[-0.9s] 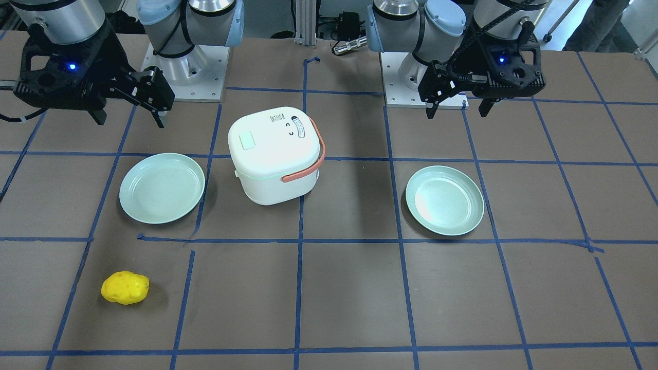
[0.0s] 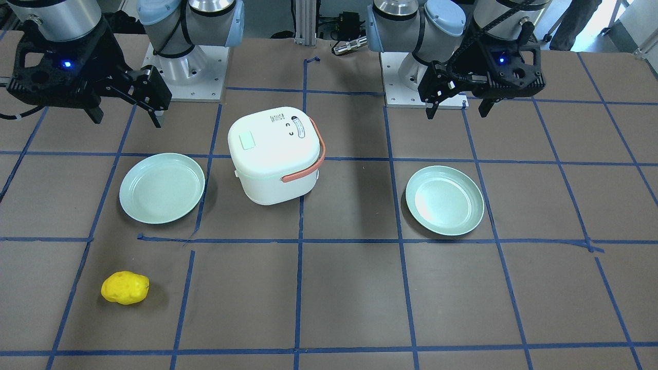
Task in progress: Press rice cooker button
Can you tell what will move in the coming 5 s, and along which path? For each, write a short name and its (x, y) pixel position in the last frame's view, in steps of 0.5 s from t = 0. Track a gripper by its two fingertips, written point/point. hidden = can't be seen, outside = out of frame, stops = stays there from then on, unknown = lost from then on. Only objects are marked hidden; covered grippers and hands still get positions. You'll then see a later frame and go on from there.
robot's right gripper: (158, 124)/(102, 119) (159, 119)/(103, 113) (161, 118)/(106, 113) (162, 118)/(108, 113) (169, 118)/(118, 115) (198, 123)/(172, 123) (220, 127)/(216, 128) (234, 141)/(233, 141) (241, 149)/(240, 149) stops

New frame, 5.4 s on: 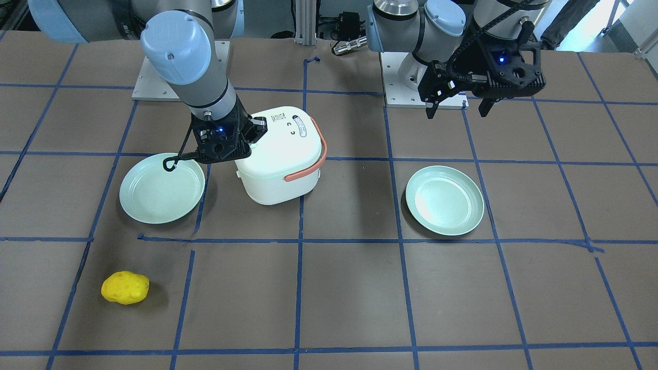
robot's right gripper: (245, 150)/(245, 150) (243, 142)/(243, 142) (244, 140)/(243, 140) (244, 141)/(244, 141) (245, 143)/(245, 143) (241, 131)/(240, 132) (238, 120)/(209, 120) (196, 127)/(143, 122) (162, 139)/(104, 134) stops

